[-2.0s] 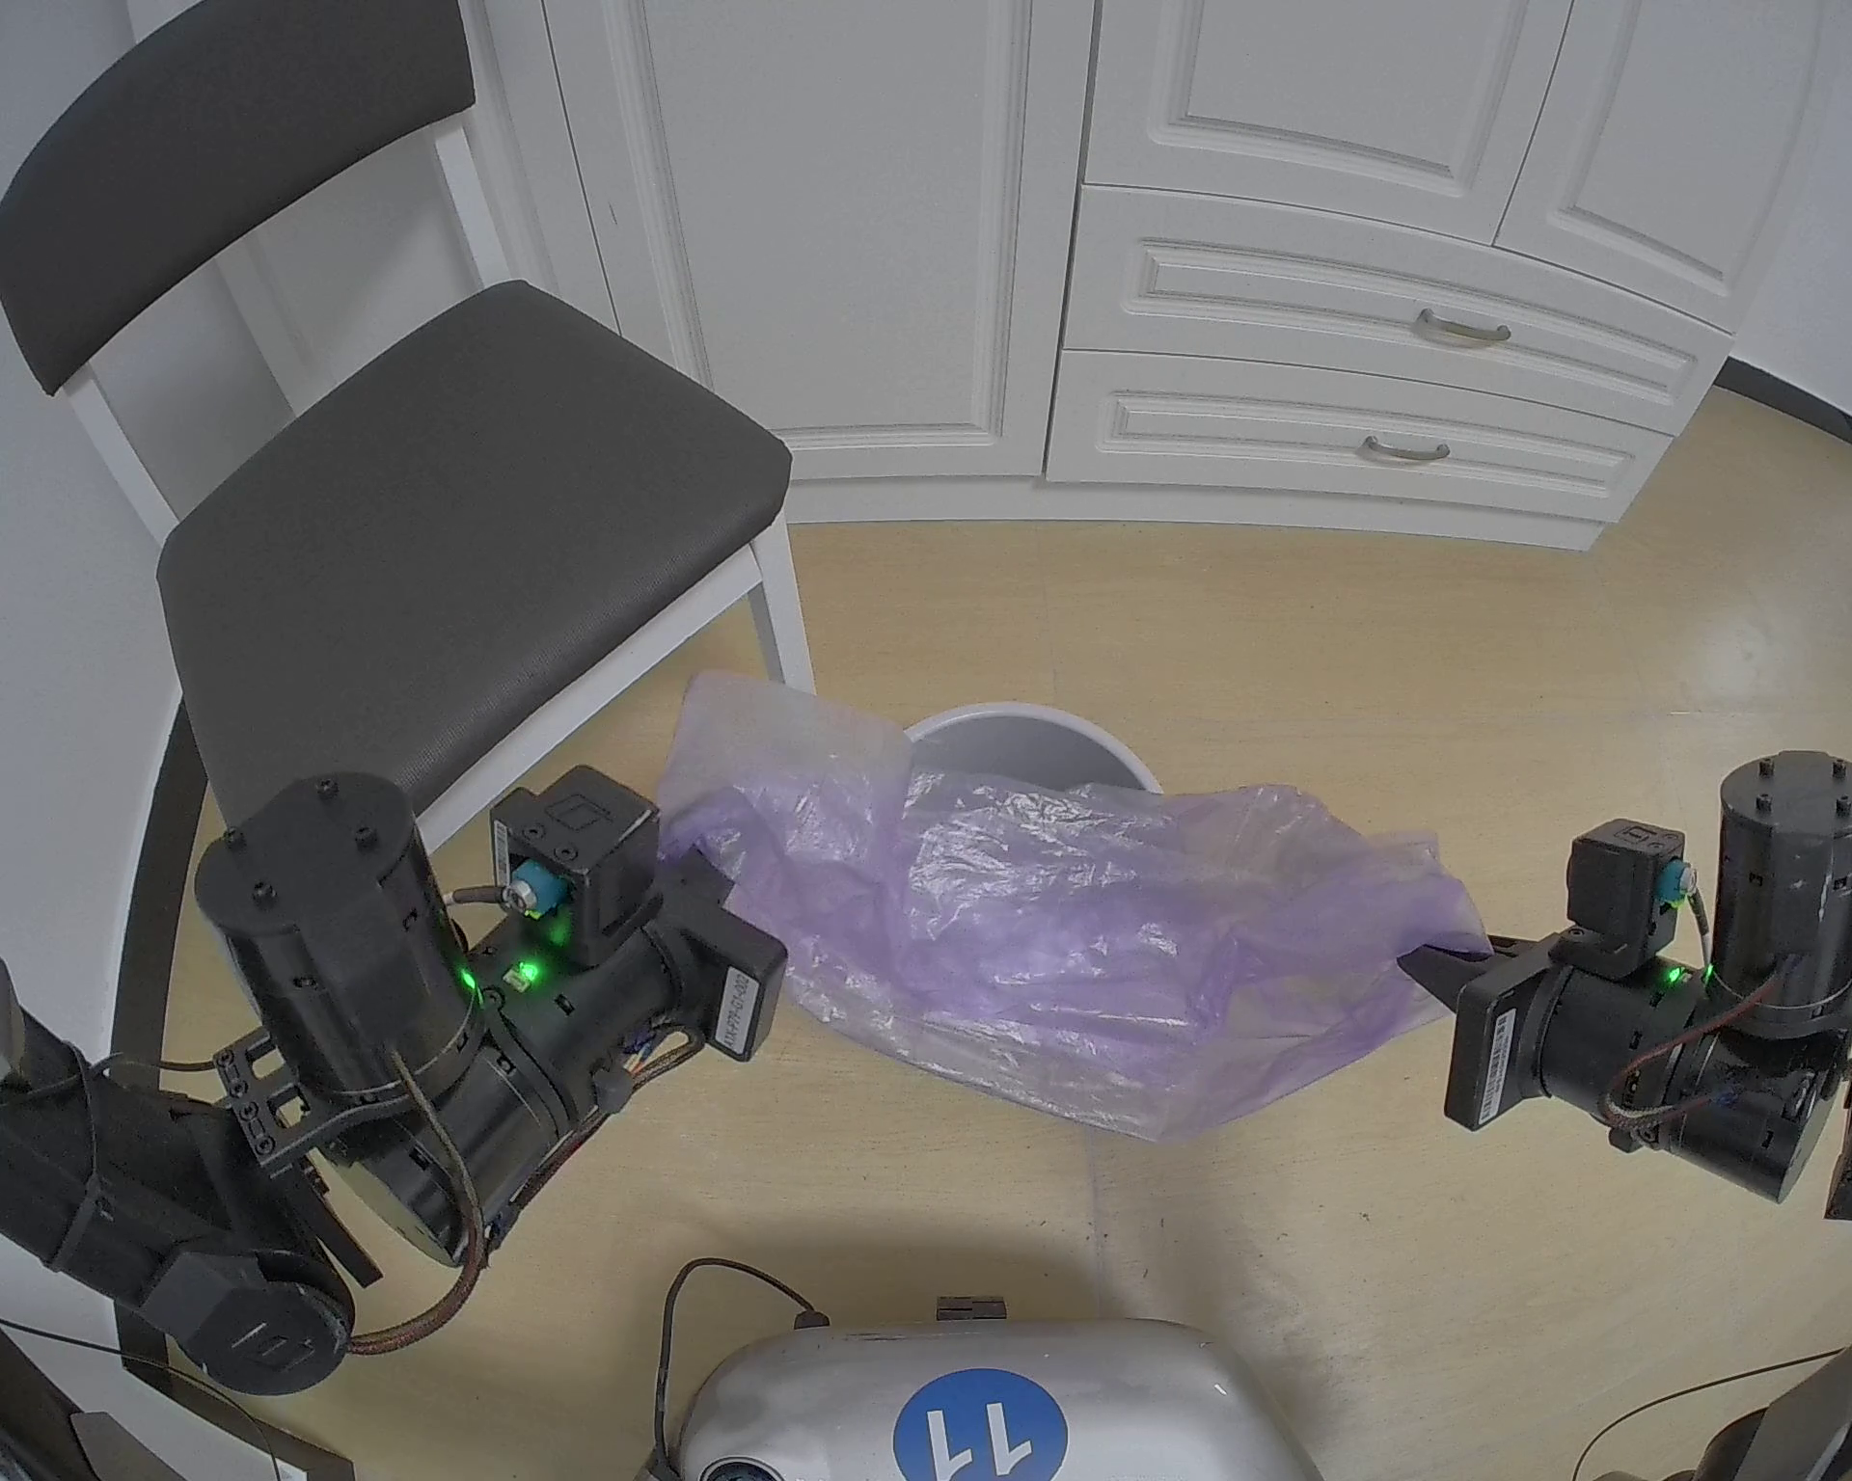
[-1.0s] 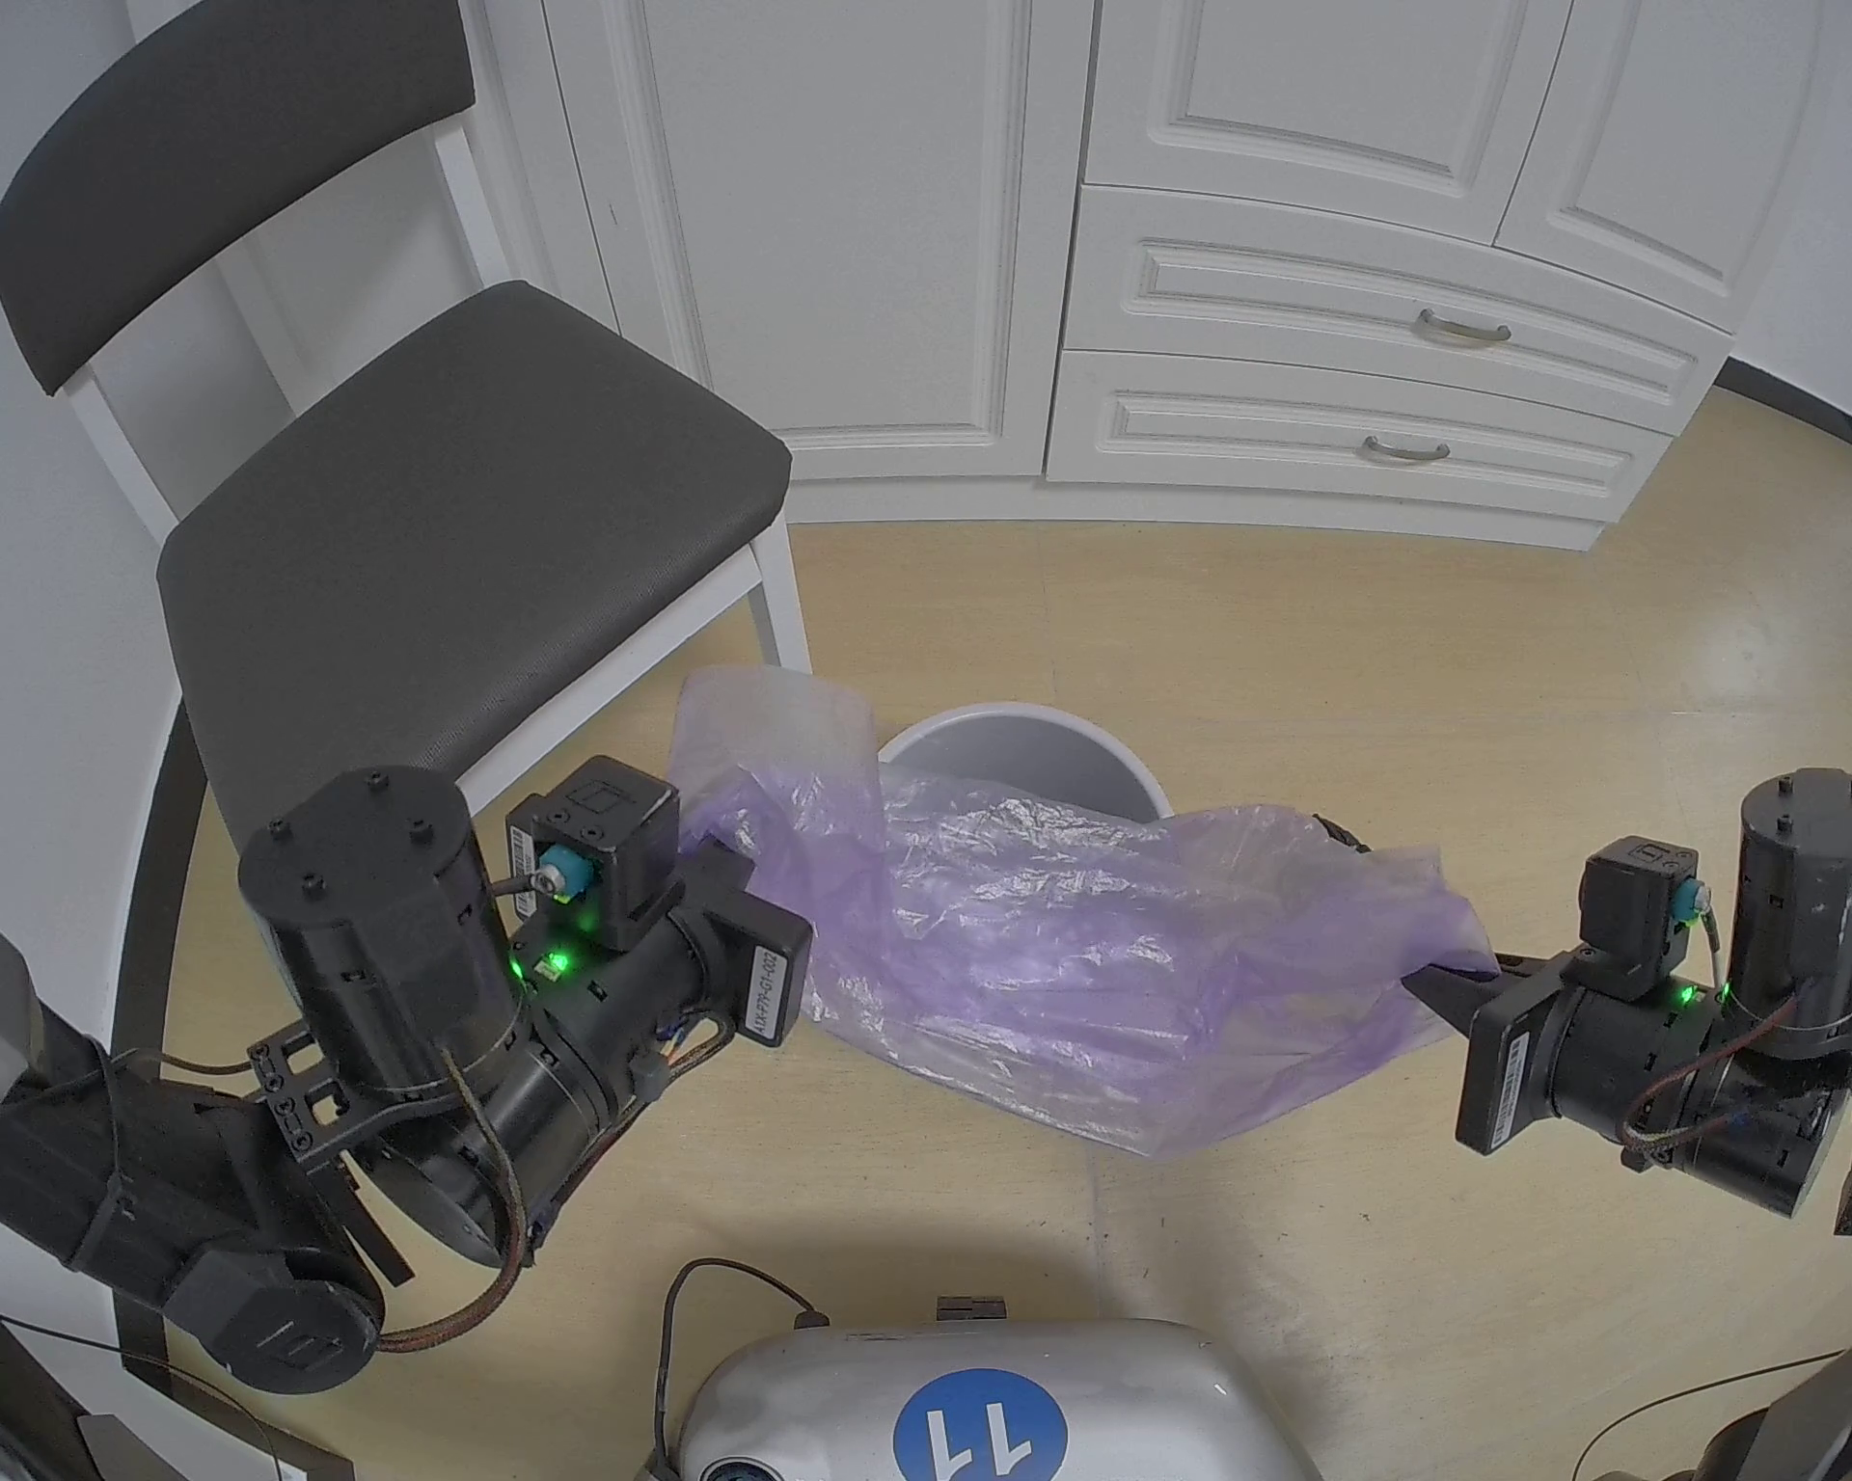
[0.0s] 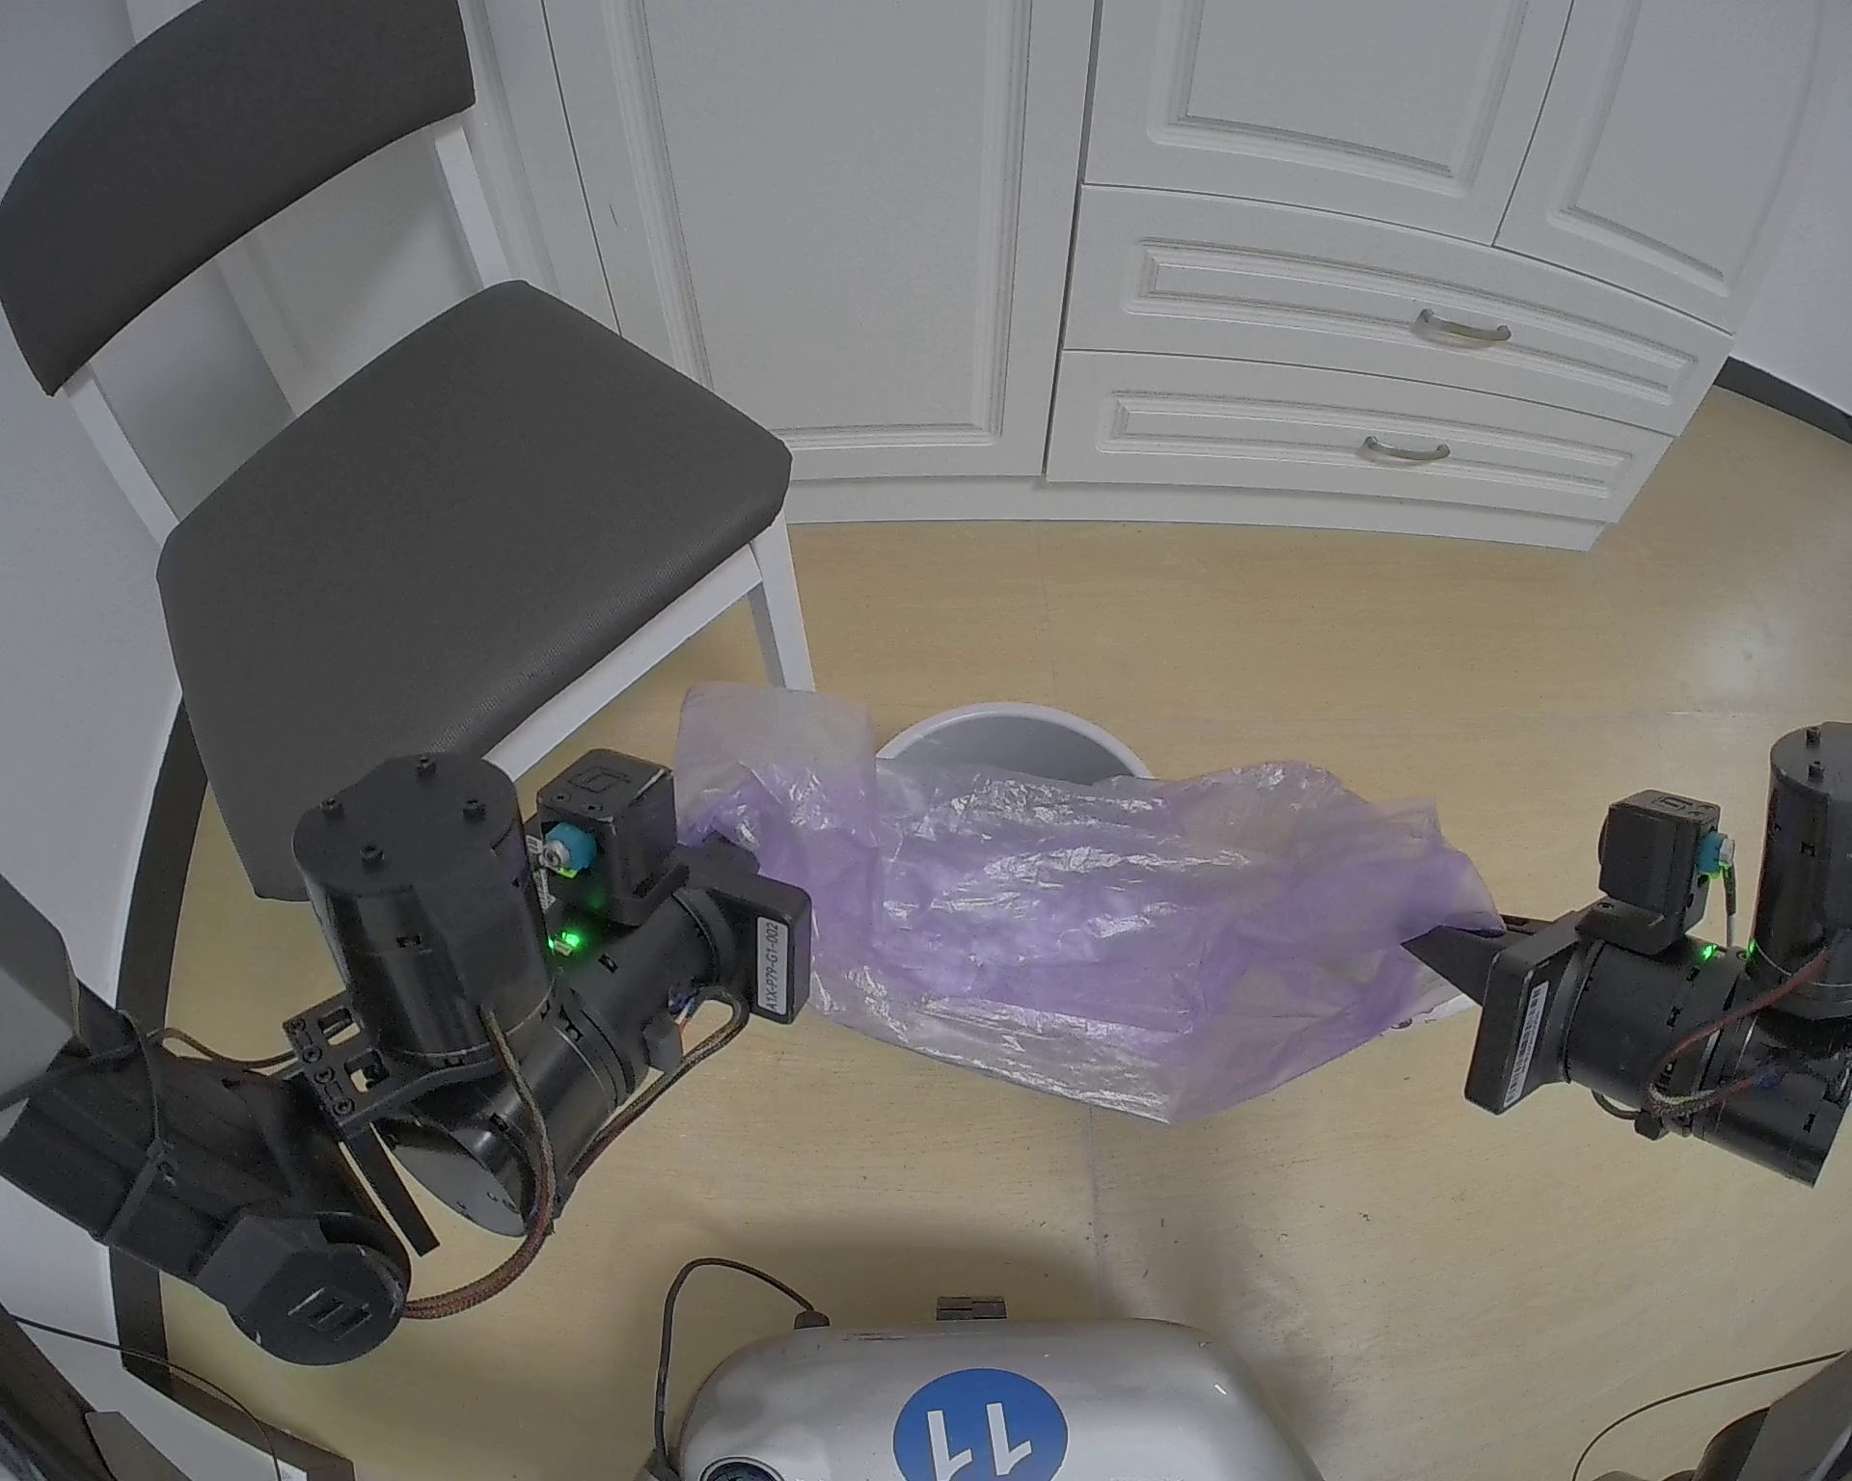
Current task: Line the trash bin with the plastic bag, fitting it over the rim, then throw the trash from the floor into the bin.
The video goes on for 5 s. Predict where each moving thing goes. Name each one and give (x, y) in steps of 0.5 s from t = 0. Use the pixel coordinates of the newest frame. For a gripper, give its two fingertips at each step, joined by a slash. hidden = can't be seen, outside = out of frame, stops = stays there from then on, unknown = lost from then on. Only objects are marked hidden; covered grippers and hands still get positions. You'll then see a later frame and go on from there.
purple plastic bag: (1077, 914) (1065, 903) (1046, 898) (1083, 850) (1057, 857) (1026, 852) (1014, 822) (1008, 816) (1013, 843) (1014, 858) (1006, 861)
robot's left gripper: (763, 804)/(774, 807) (770, 773)/(781, 774) (823, 739)/(834, 738) (959, 678)/(969, 677) (1013, 790)/(1024, 789) (1014, 745)/(1022, 745) (1029, 762)/(1036, 762) (1000, 706)/(1006, 705) (1038, 776)/(1044, 775) (1021, 847)/(1027, 847) (988, 858)/(994, 857)
robot's right gripper: (1405, 927)/(1413, 924) (1407, 932)/(1414, 930) (1367, 937)/(1374, 937) (1248, 825)/(1256, 827) (1126, 822)/(1132, 827) (1095, 842)/(1100, 846) (1126, 827)/(1131, 831) (1076, 815)/(1081, 819) (1140, 833)/(1145, 836) (1153, 848)/(1158, 851) (1150, 811)/(1155, 814)

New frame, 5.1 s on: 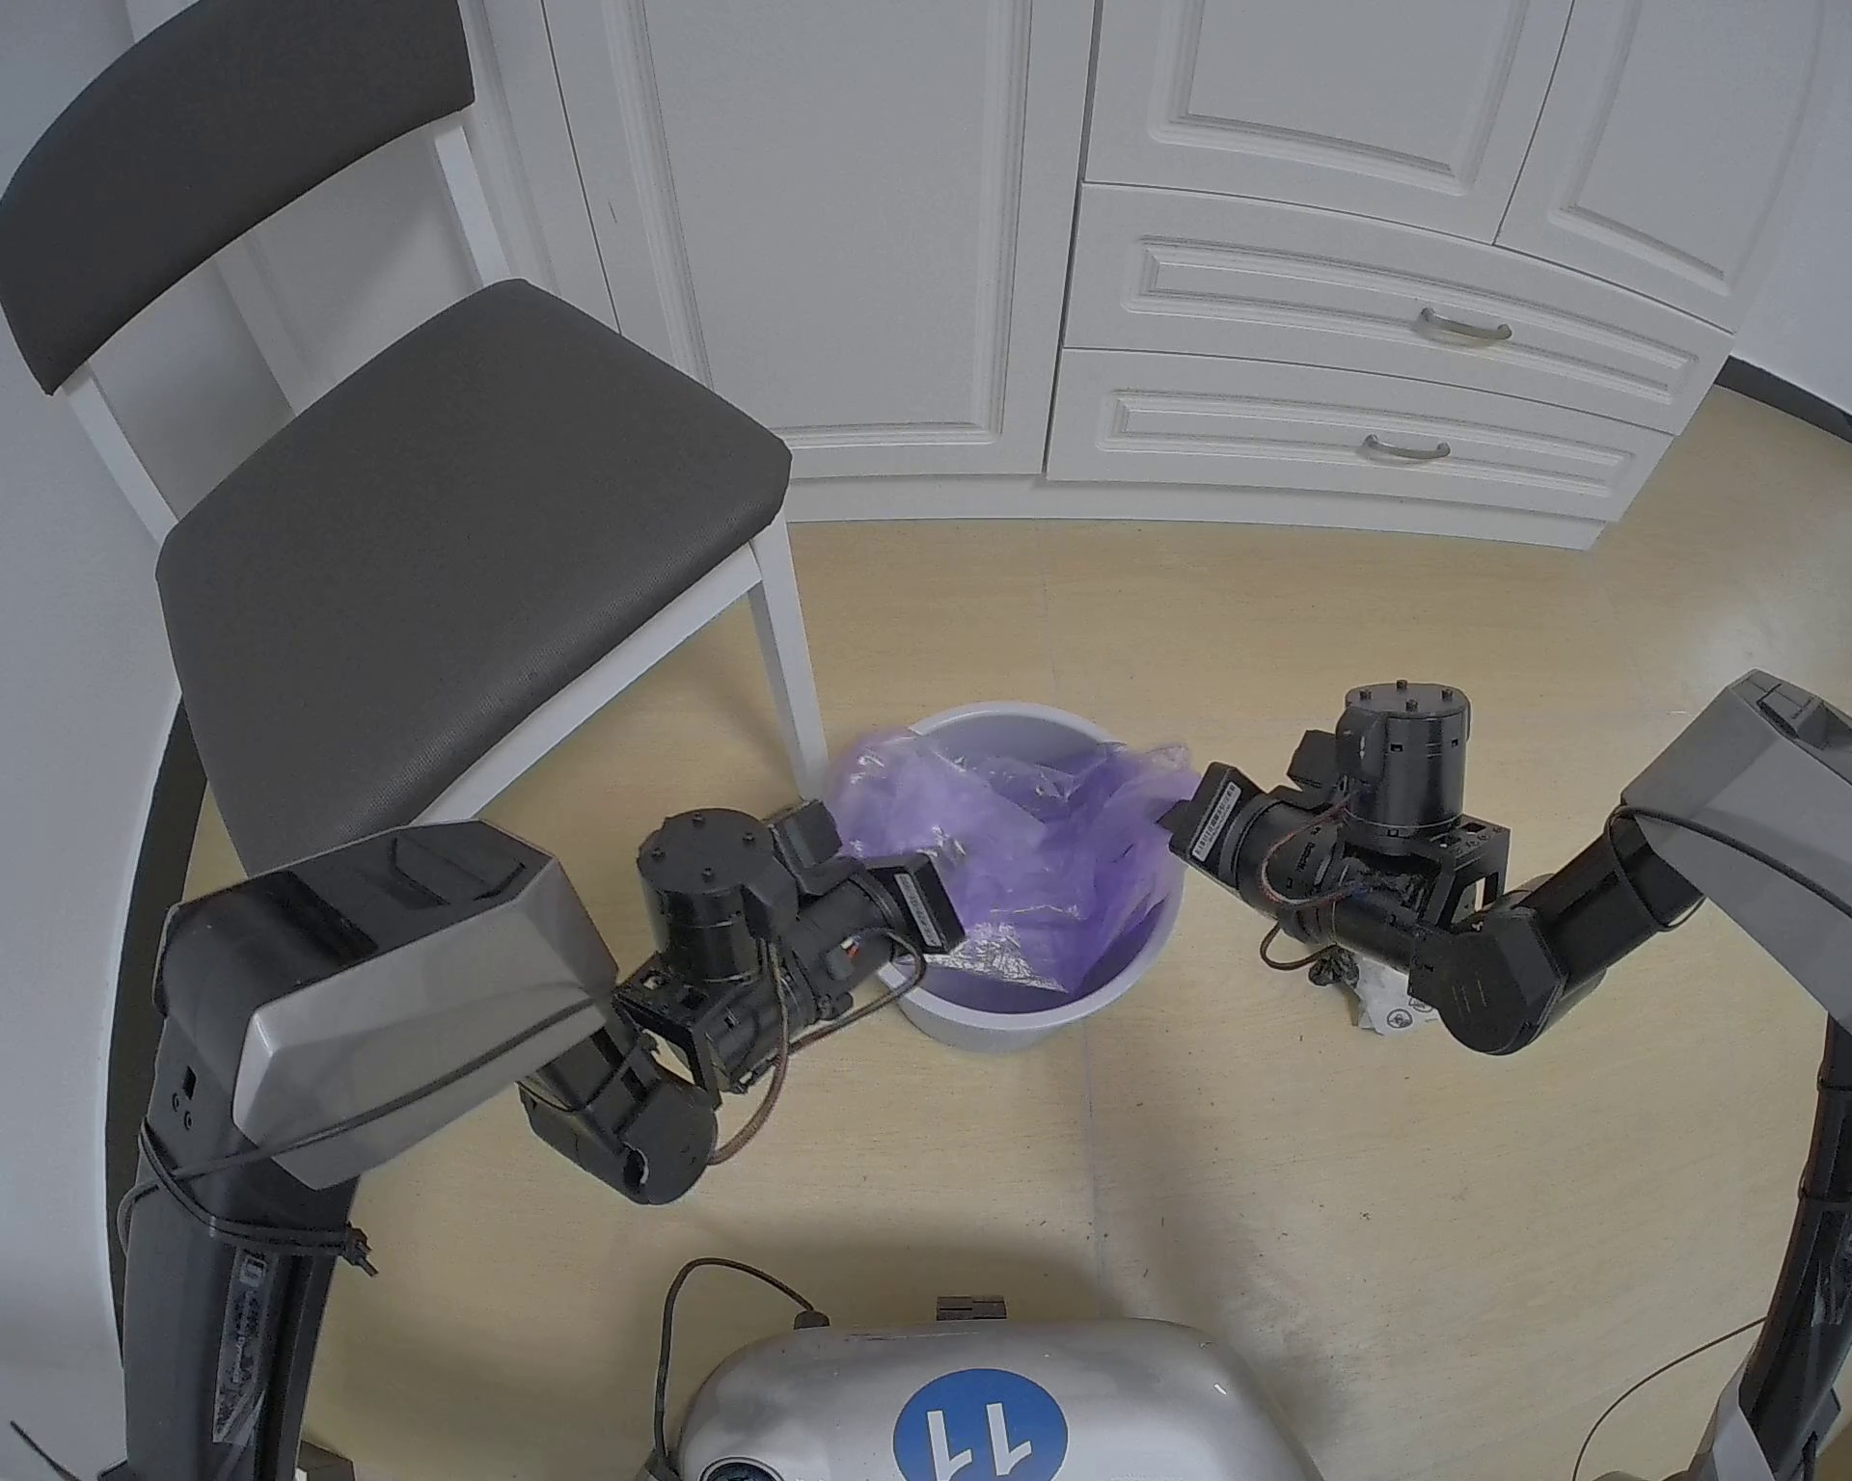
purple plastic bag: (1004, 862) (1016, 845) (1021, 842) (1015, 842) (1011, 850) (1009, 860) (1007, 871) (992, 865) (974, 862) (957, 867) (959, 874)
robot's left gripper: (964, 840)/(970, 839) (883, 801)/(889, 800) (844, 799)/(850, 800) (783, 777)/(791, 779) (782, 804)/(790, 806) (776, 813)/(784, 816) (766, 830)/(773, 833) (735, 850)/(742, 852) (718, 846)/(725, 848) (713, 844)/(720, 846) (734, 865)/(741, 868)
robot's right gripper: (1154, 812)/(1158, 815) (1251, 825)/(1257, 827) (1298, 880)/(1303, 881) (1299, 896)/(1304, 896) (1306, 900)/(1311, 900) (1299, 911)/(1304, 911) (1278, 917)/(1284, 916) (1251, 920)/(1257, 921) (1229, 885)/(1234, 887) (1158, 860)/(1163, 863) (1176, 868)/(1181, 871)

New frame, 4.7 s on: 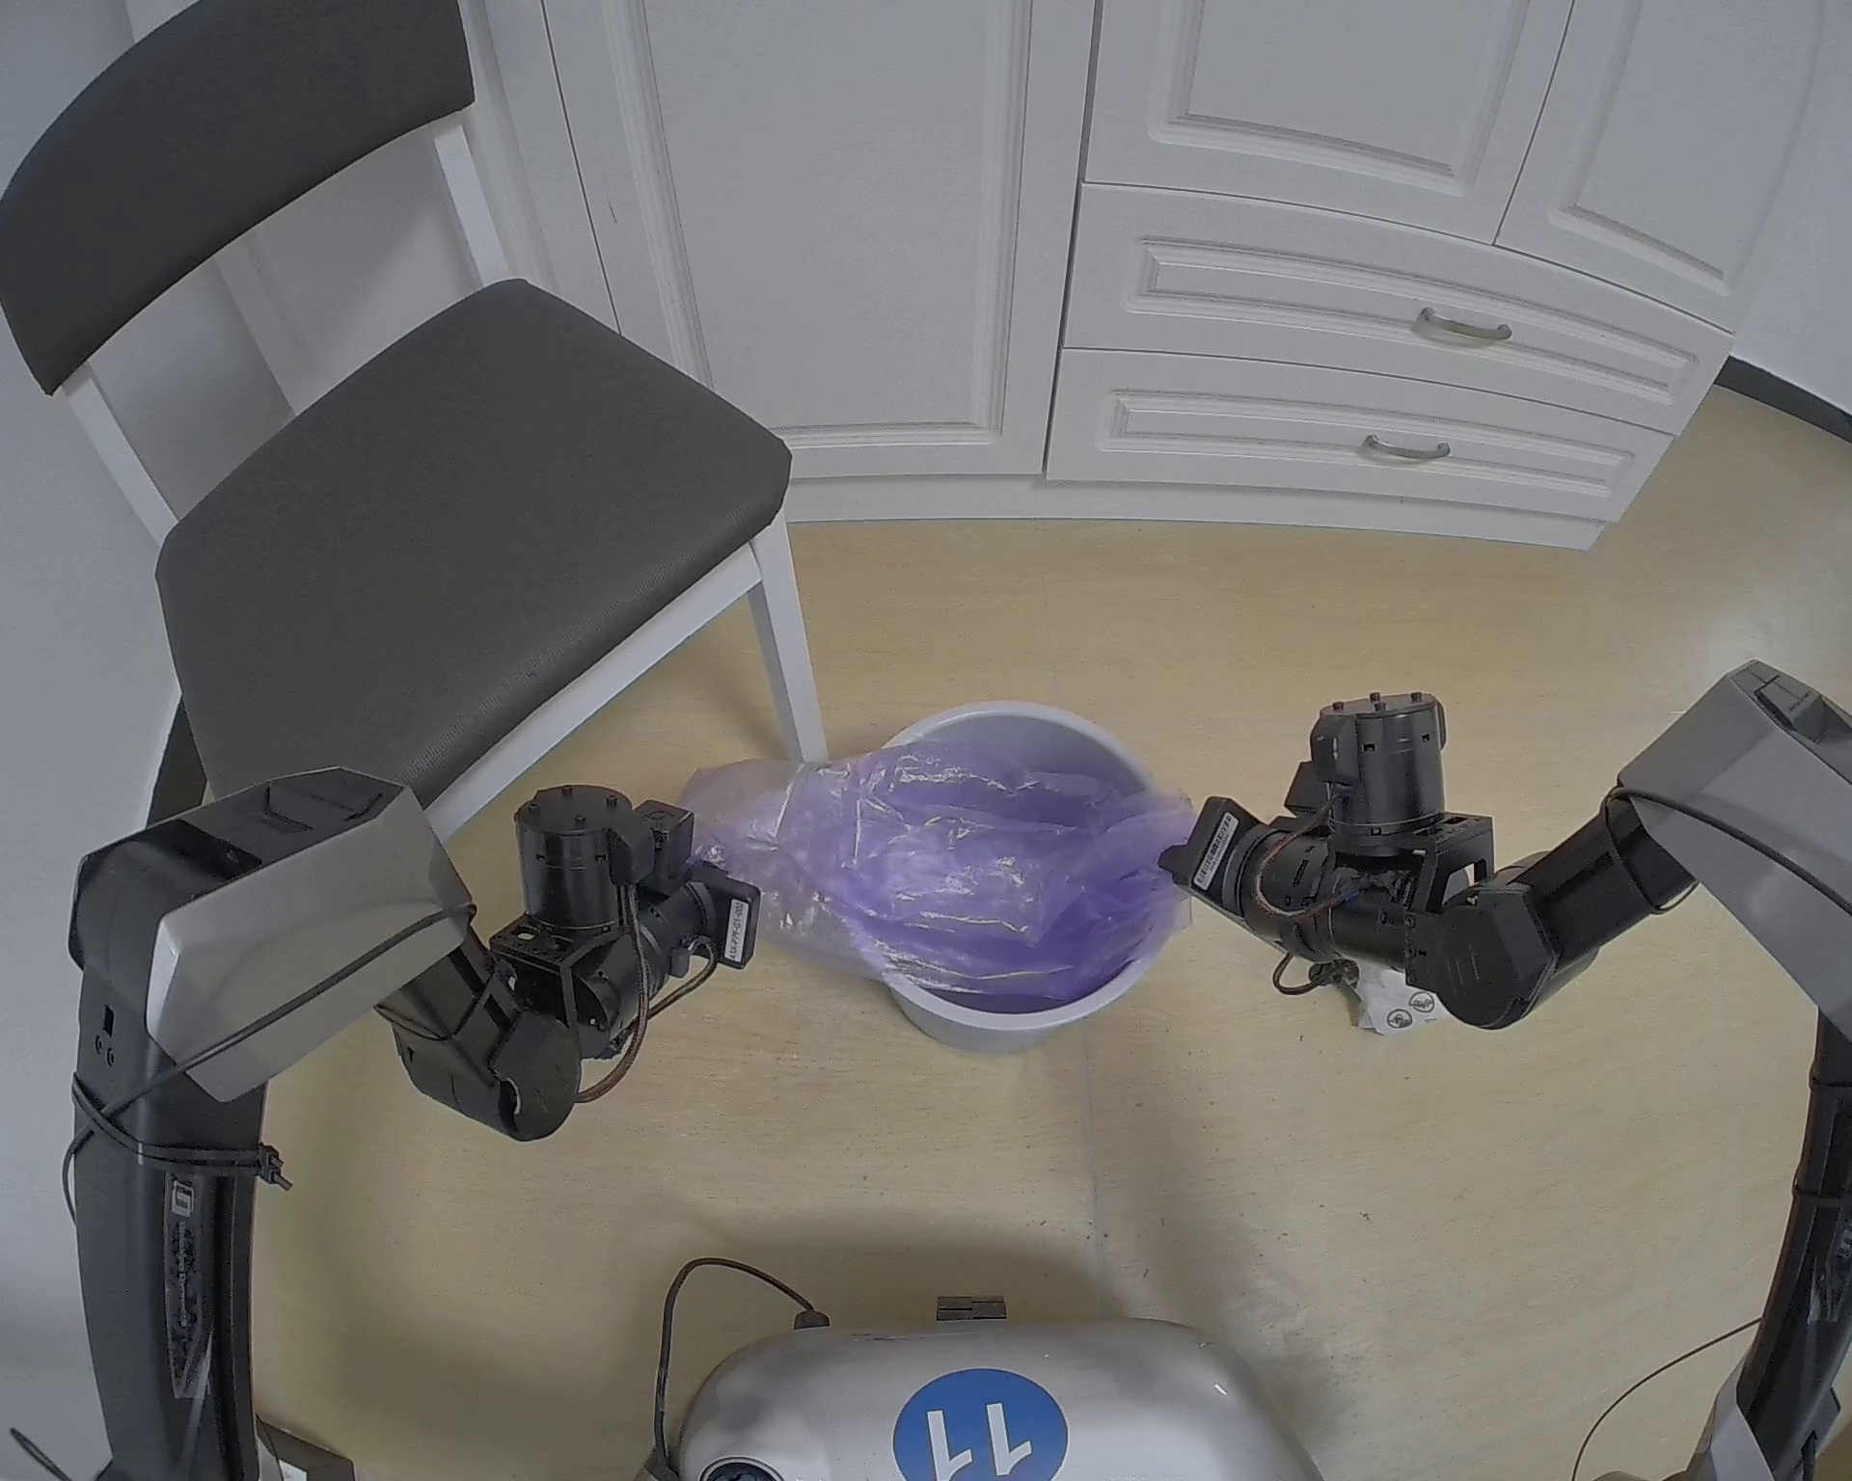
purple plastic bag: (952, 871) (964, 876) (972, 897) (979, 918) (981, 931) (981, 941) (981, 949) (982, 953) (984, 957) (986, 971) (980, 954)
robot's left gripper: (723, 854)/(730, 857) (745, 874)/(752, 877) (737, 928)/(743, 931) (725, 961)/(731, 965) (713, 951)/(719, 955) (729, 984)/(734, 988) (729, 969)/(735, 972) (742, 960)/(748, 964) (741, 963)/(748, 967) (734, 993)/(740, 997) (729, 977)/(735, 980)
robot's right gripper: (1165, 863)/(1170, 866) (1201, 888)/(1207, 890) (1274, 933)/(1279, 933) (1306, 996)/(1312, 994) (1335, 1034)/(1341, 1031) (1320, 1047)/(1325, 1044) (1297, 1054)/(1303, 1052) (1291, 1057)/(1297, 1055) (1279, 1079)/(1285, 1077) stops

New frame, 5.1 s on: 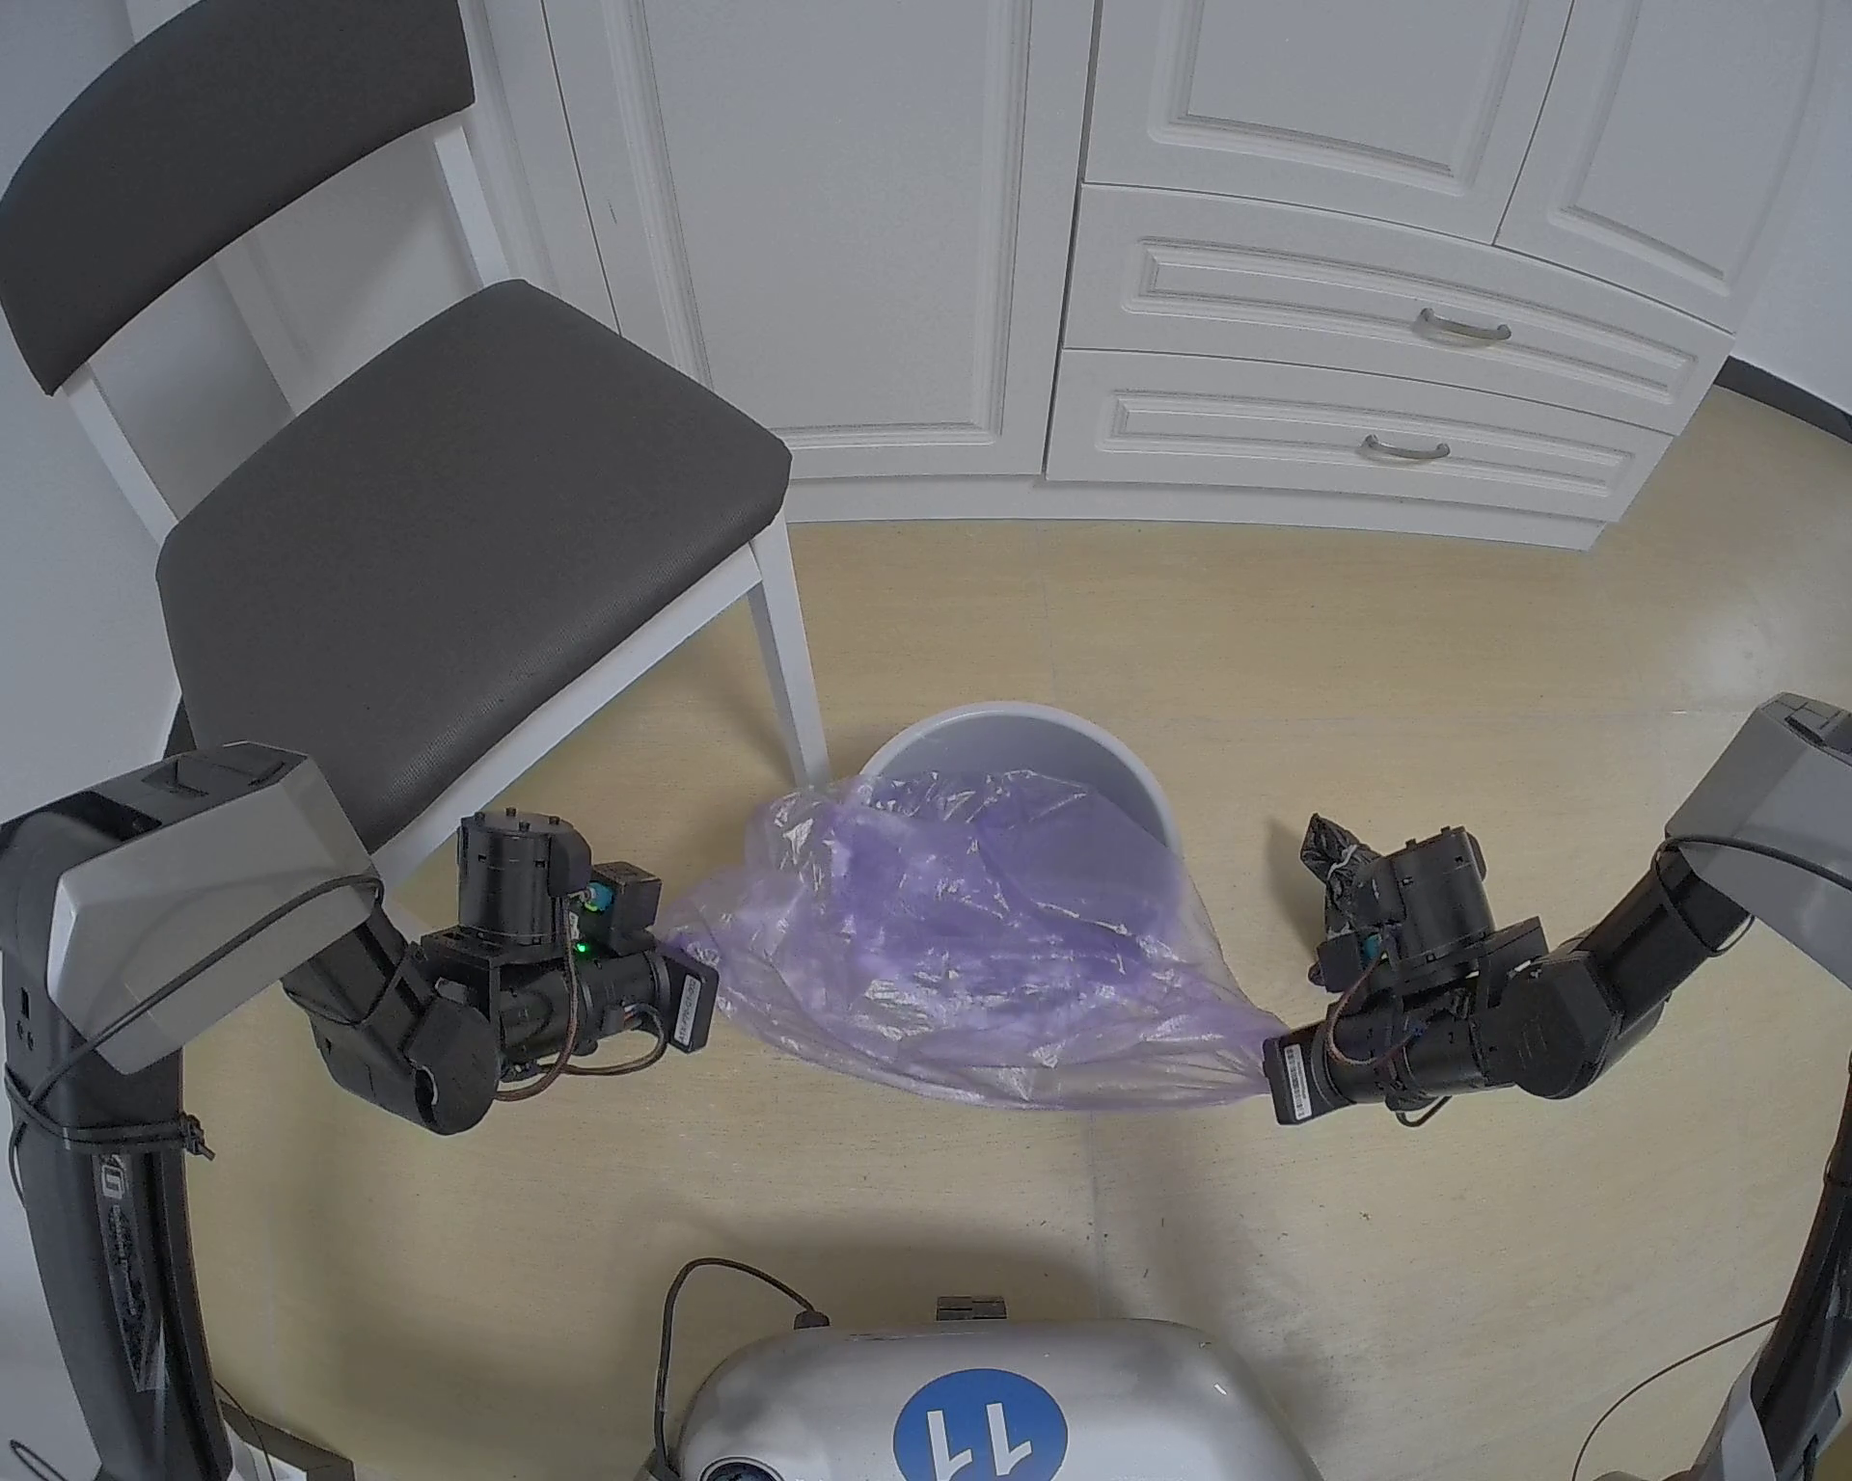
purple plastic bag: (978, 949) (967, 900) (975, 914) stops
robot's left gripper: (718, 957)/(724, 960) (733, 895)/(740, 897) (753, 920)/(760, 922) (751, 919)/(758, 921) (750, 914)/(757, 916) (717, 898)/(788, 920) (669, 923)/(778, 963) (659, 958)/(750, 1010) (591, 942)/(700, 1003) (555, 891)/(683, 950) (571, 893)/(701, 957)
robot's right gripper: (1271, 1072)/(1277, 1070) (1235, 993)/(1241, 993) (1230, 1012)/(1236, 1011) (1225, 1016)/(1239, 1014) (1198, 1033)/(1311, 1004) (1244, 1008)/(1340, 979) (1241, 998)/(1360, 973) (1320, 996)/(1441, 973) (1367, 953)/(1485, 933) (1358, 973)/(1481, 945) (1321, 1010)/(1458, 972)

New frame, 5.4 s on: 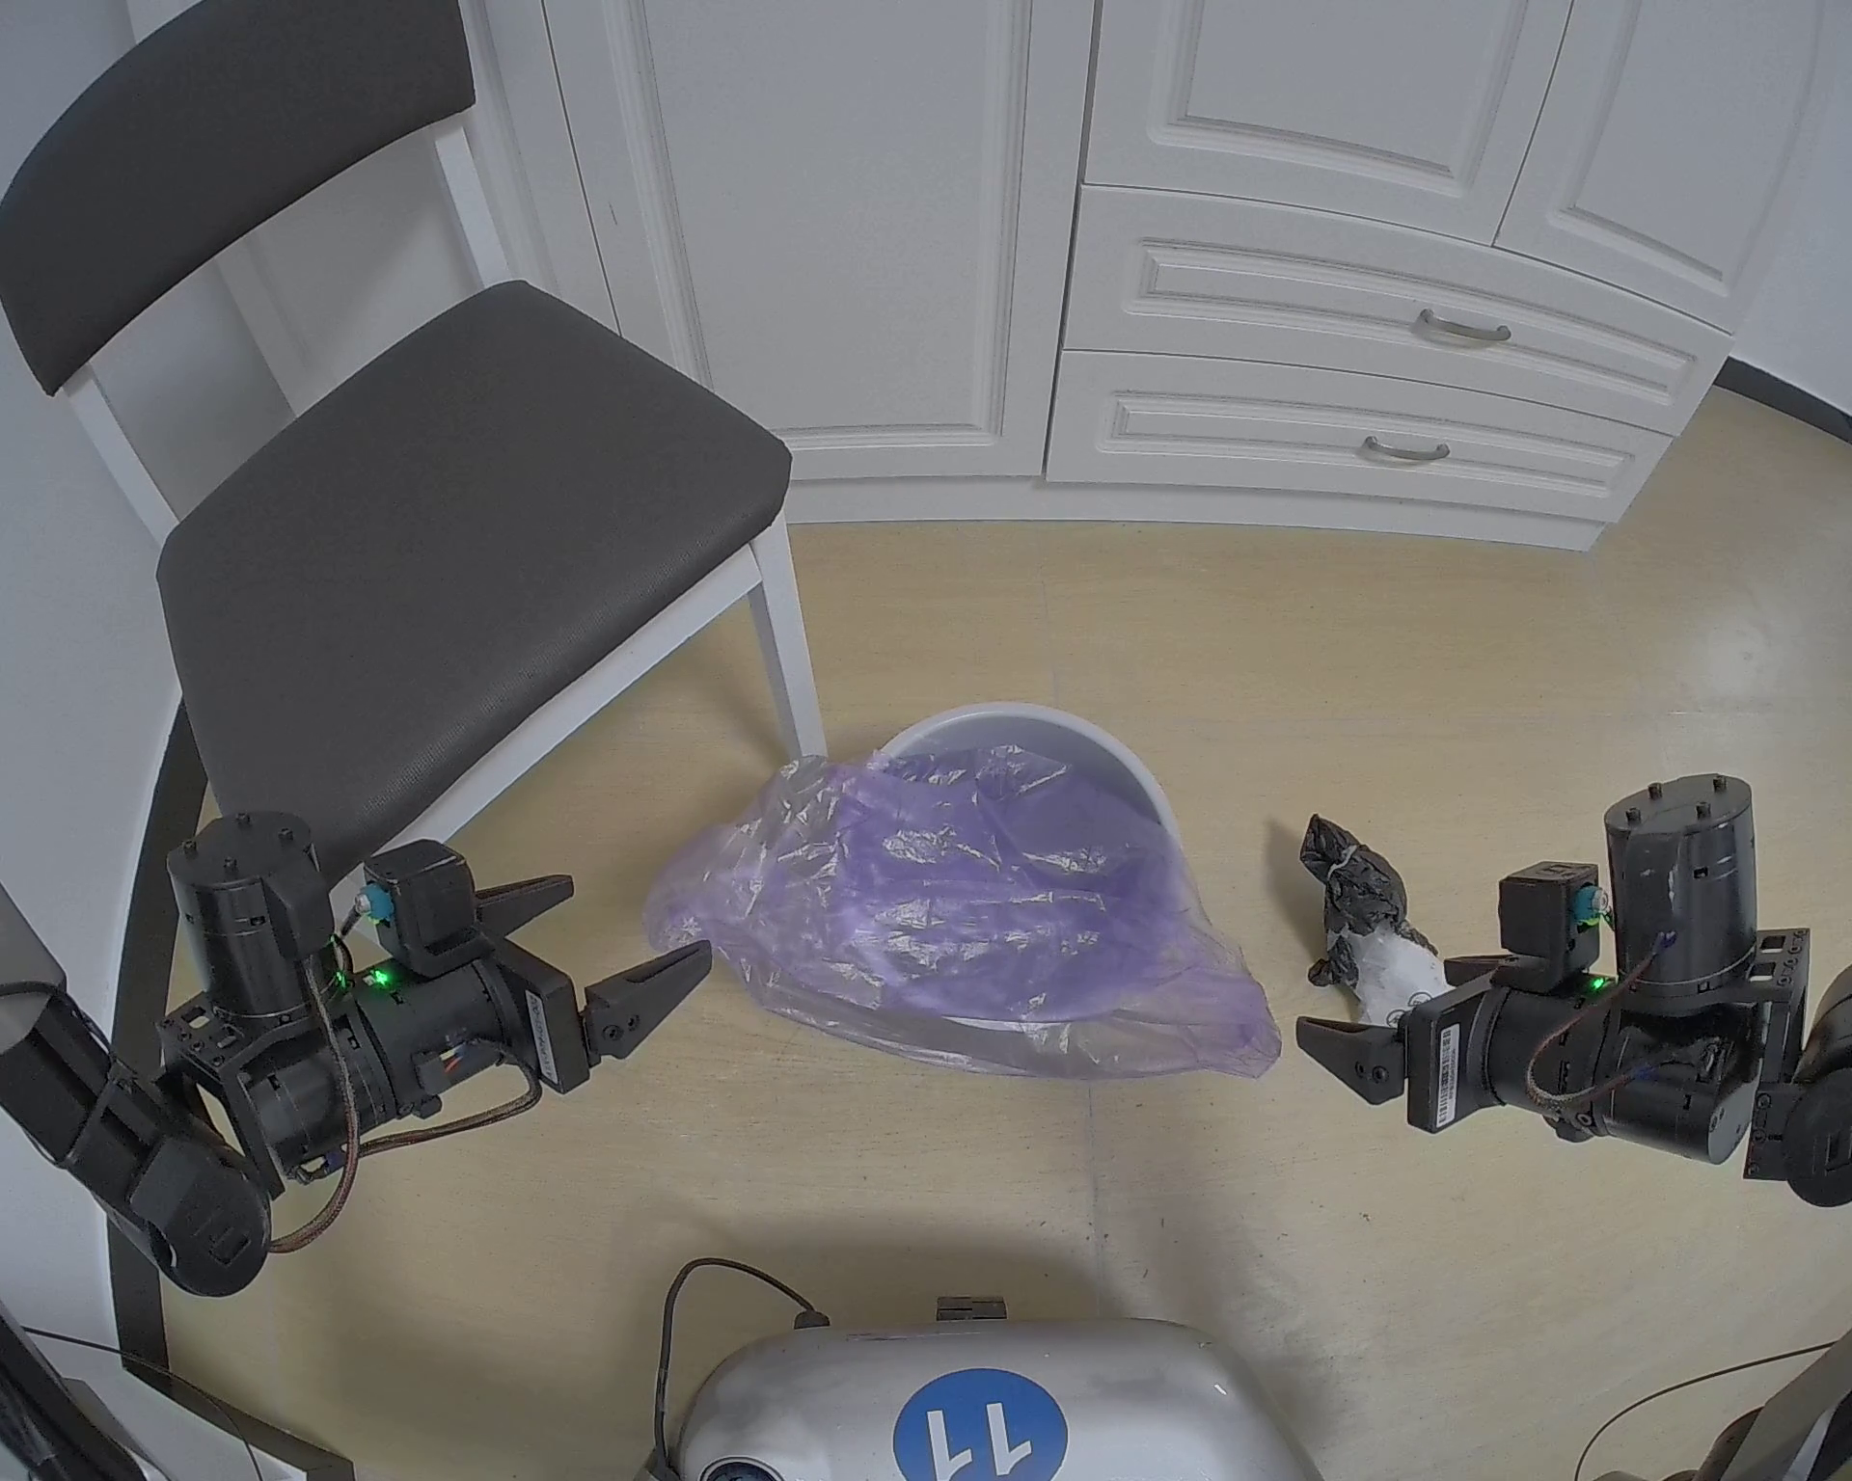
robot's left gripper: (572, 896)/(704, 959) (565, 883)/(704, 942) (566, 879)/(707, 939) (573, 889)/(713, 947) (566, 885)/(707, 939) (566, 886)/(706, 941) (564, 879)/(705, 933) (554, 859)/(696, 914) (550, 850)/(693, 906) (509, 808)/(649, 851) (506, 775)/(648, 817)
robot's right gripper: (1307, 1030)/(1447, 973) (1241, 969)/(1387, 877) (1127, 943)/(1272, 858) (1071, 1028)/(1203, 935) (1083, 1085)/(1196, 984) (1078, 1048)/(1193, 945) (1084, 1029)/(1194, 936) (1145, 976)/(1151, 971) (1145, 956)/(1151, 951) (1139, 866)/(1146, 863) (1138, 823)/(1145, 823)

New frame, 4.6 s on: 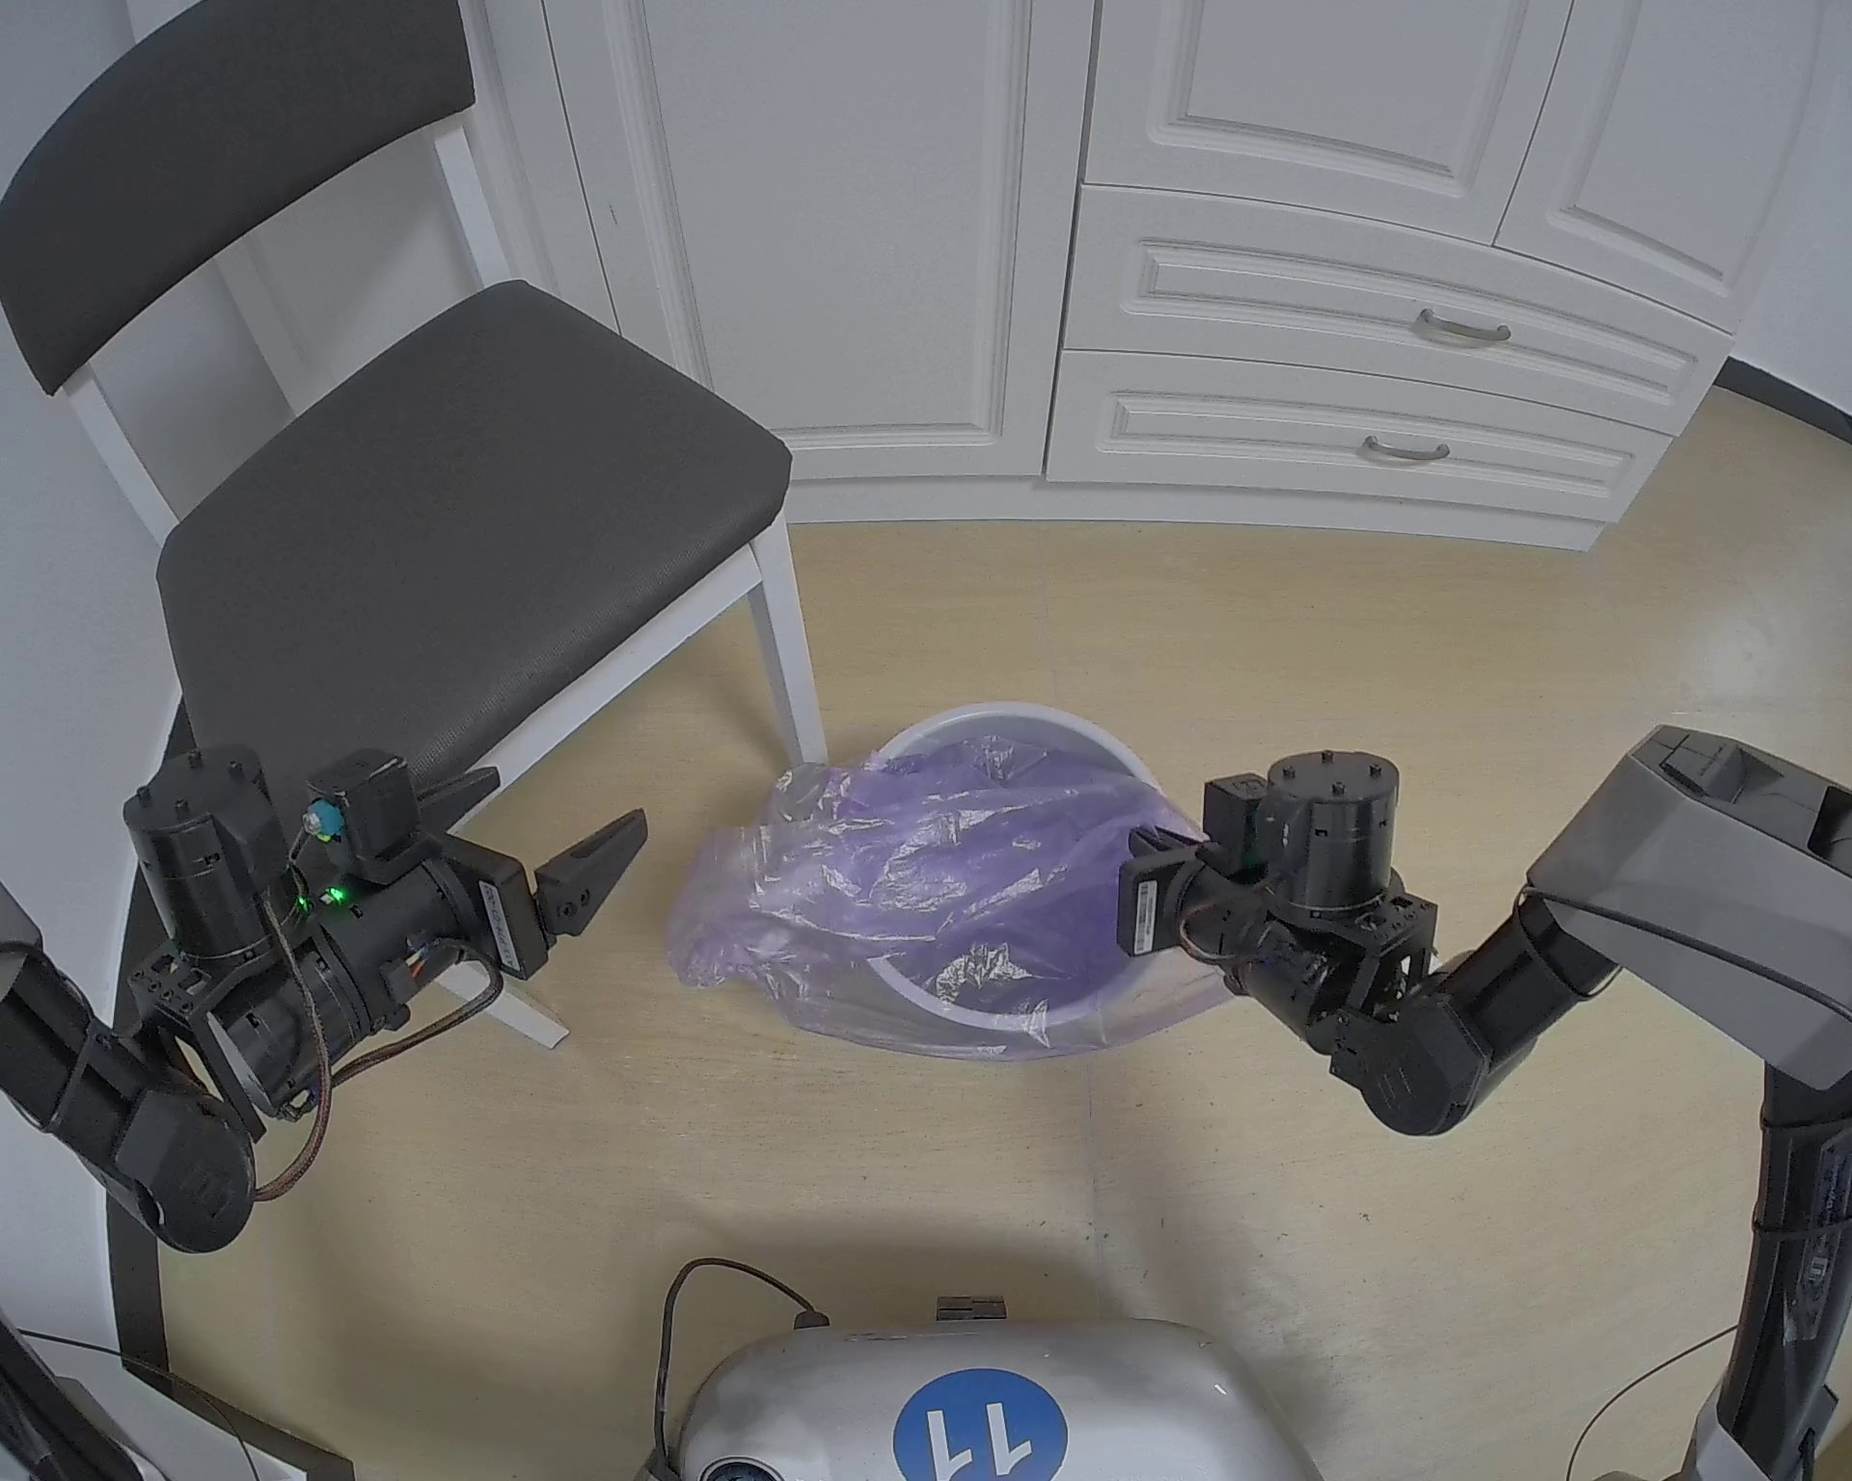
purple plastic bag: (955, 900) (964, 897) (968, 880) (973, 864) (978, 848) (978, 848) (982, 850) (987, 859) stops
robot's left gripper: (499, 788)/(639, 828) (515, 780)/(657, 824) (579, 787)/(727, 838) (676, 883)/(826, 942) (685, 893)/(837, 945) (670, 871)/(825, 921) (671, 874)/(826, 925) (674, 879)/(828, 931) (717, 909)/(869, 963) (781, 906)/(918, 960) (708, 787)/(848, 811)
robot's right gripper: (1136, 840)/(1143, 838) (1138, 806)/(1145, 806) (1081, 718)/(1087, 721) (1092, 652)/(1098, 656) (1120, 623)/(1125, 627) (1122, 615)/(1127, 619) (1090, 587)/(1163, 646) (1067, 595)/(1176, 663) (1073, 701)/(1205, 719) (1117, 810)/(1251, 795) (1139, 778)/(1269, 772)

